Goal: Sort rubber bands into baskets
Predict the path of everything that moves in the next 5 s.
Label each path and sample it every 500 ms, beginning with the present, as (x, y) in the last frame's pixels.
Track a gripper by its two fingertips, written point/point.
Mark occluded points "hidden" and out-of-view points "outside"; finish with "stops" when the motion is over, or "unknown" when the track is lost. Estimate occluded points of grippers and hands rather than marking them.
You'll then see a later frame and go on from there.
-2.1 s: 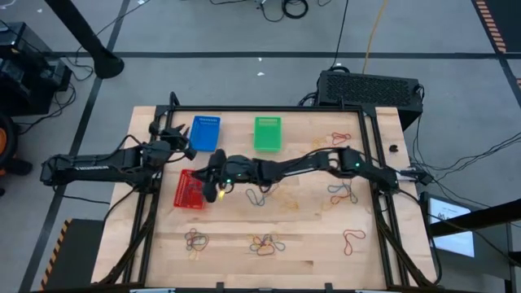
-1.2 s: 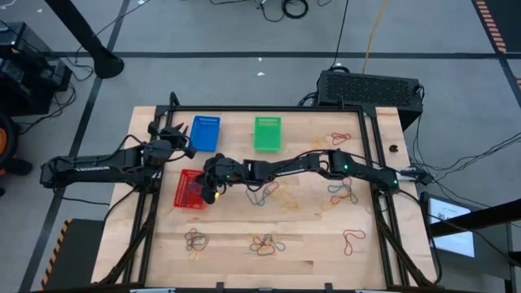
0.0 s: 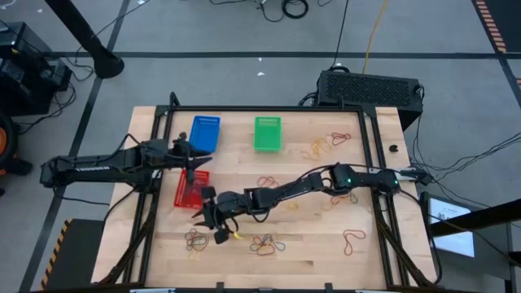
grey rubber band: (197, 239) (197, 239) (197, 239) (197, 239) (197, 239) (197, 239) (197, 239) (198, 239) (192, 241) (188, 229) (187, 199)
robot's left gripper: (211, 154)/(212, 158) (211, 159)/(212, 163) (213, 167)/(214, 172) (213, 170)/(214, 174) (213, 169)/(214, 173) (212, 170)/(213, 174) (212, 170)/(213, 174) (212, 170)/(213, 174) (212, 170)/(212, 175) (211, 170)/(212, 175) (202, 144)/(205, 148)
robot's right gripper: (194, 224)/(192, 218) (195, 241)/(193, 235) (197, 245)/(196, 239) (197, 246)/(196, 240) (197, 248)/(196, 243) (197, 246)/(196, 240) (200, 246)/(199, 240) (199, 243)/(199, 243) (186, 238)/(186, 238) (182, 231)/(182, 231) (182, 193)/(182, 193)

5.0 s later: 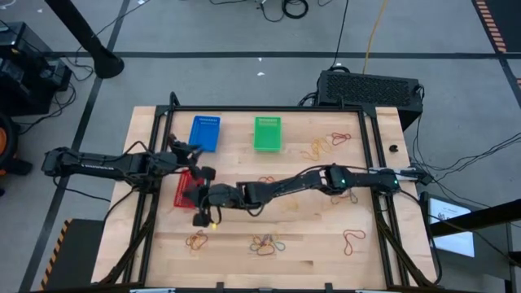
grey rubber band: (187, 199) (186, 184) (190, 185) (191, 188) (193, 191) stops
grey rubber band: hidden (257, 197) (257, 197) hidden hidden (257, 197) hidden hidden hidden hidden (202, 199)
robot's left gripper: (202, 144)/(205, 148) (189, 135)/(193, 138) (190, 135)/(194, 138) (191, 136)/(194, 139) (196, 142)/(199, 145) (214, 178)/(214, 183) (212, 197)/(210, 202) (212, 191)/(211, 196) (211, 175)/(211, 180) (206, 166)/(207, 171) (197, 144)/(200, 148)
robot's right gripper: (182, 193)/(182, 193) (183, 176)/(183, 176) (186, 174)/(186, 174) (186, 181)/(187, 175) (226, 192)/(228, 183) (267, 213)/(270, 204) (255, 215)/(255, 207) (260, 206)/(259, 198) (260, 209)/(260, 202) (253, 206)/(253, 206) (203, 205)/(203, 205)

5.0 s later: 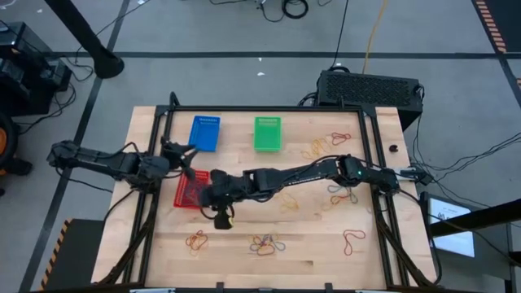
grey rubber band: (202, 199) (192, 194) (193, 192) (193, 190) (193, 190) (193, 190) (193, 190) hidden hidden hidden hidden
robot's left gripper: (197, 144)/(200, 148) (183, 132)/(187, 134) (182, 132)/(186, 134) (183, 132)/(187, 134) (194, 140)/(197, 144) (210, 166)/(210, 170) (214, 186)/(213, 191) (221, 204)/(219, 209) (223, 205)/(221, 211) (229, 199)/(227, 204) (220, 189)/(219, 194)
robot's right gripper: (203, 205)/(203, 205) (188, 188)/(188, 188) (193, 185)/(193, 185) (196, 188)/(197, 185) (203, 191)/(204, 185) (249, 204)/(251, 198) (269, 241)/(270, 234) (305, 221)/(307, 214) (341, 193)/(344, 187) (341, 188)/(342, 183) (342, 192)/(341, 188)

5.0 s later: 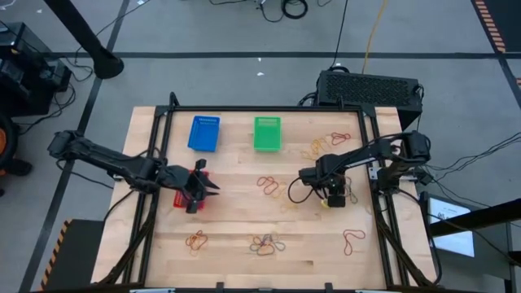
grey rubber band: (343, 192) (336, 186) (289, 182) (242, 177) (204, 179) (191, 191) stops
robot's left gripper: (220, 189)/(219, 194) (212, 181)/(211, 186) (205, 162)/(207, 166) (194, 140)/(197, 144) (177, 124)/(181, 125) (180, 113)/(185, 115) (185, 124)/(187, 128) (176, 141)/(177, 144) (173, 146)/(175, 150) (173, 148)/(174, 152) (180, 163)/(180, 166)
robot's right gripper: (342, 192)/(341, 188) (332, 187)/(332, 187) (298, 168)/(298, 168) (232, 157)/(232, 157) (200, 172)/(200, 172) (184, 182)/(184, 182) (192, 185)/(192, 184) (194, 188)/(195, 184) (196, 185)/(198, 179) (209, 200)/(209, 194) (261, 244)/(261, 238)

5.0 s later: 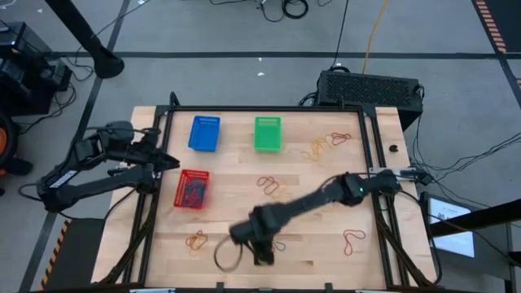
grey rubber band: (268, 244) hidden (268, 244) hidden hidden hidden hidden (192, 193) stops
robot's left gripper: (180, 163)/(180, 166) (190, 169)/(189, 172) (201, 182)/(200, 186) (201, 184)/(200, 188) (201, 183)/(200, 188) (201, 183)/(200, 188) (198, 172)/(198, 177) (180, 162)/(181, 167) stops
robot's right gripper: (261, 244)/(261, 238) (273, 252)/(274, 245) (280, 254)/(281, 247) (285, 249)/(285, 248) (279, 240)/(279, 240) (250, 235)/(250, 235) (210, 208)/(210, 208) (188, 181)/(188, 181) (195, 186)/(195, 186) (196, 192)/(197, 188) (202, 192)/(203, 185)

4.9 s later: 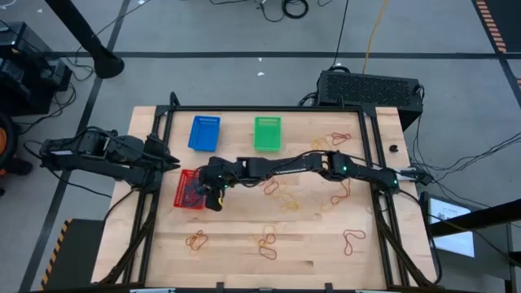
red rubber band: (196, 240) (196, 240) (196, 240) (196, 240) (196, 240) (197, 238) (198, 230) (199, 222) (201, 202) (202, 164) (204, 125)
robot's left gripper: (180, 162)/(181, 166) (191, 192)/(191, 196) (193, 227)/(192, 232) (197, 230)/(197, 235) (202, 232)/(201, 237) (201, 231)/(201, 236) (205, 233)/(205, 234) (201, 225)/(201, 225) (203, 193)/(203, 194) (200, 128)/(200, 128) (203, 116)/(203, 116)
robot's right gripper: (198, 192)/(199, 185) (231, 206)/(232, 199) (239, 233)/(239, 225) (243, 241)/(242, 233) (241, 236)/(241, 227) (241, 236)/(241, 228) (241, 236)/(241, 228) (241, 236)/(241, 228) (242, 236)/(242, 228) (245, 216)/(245, 208) (254, 181)/(255, 174)

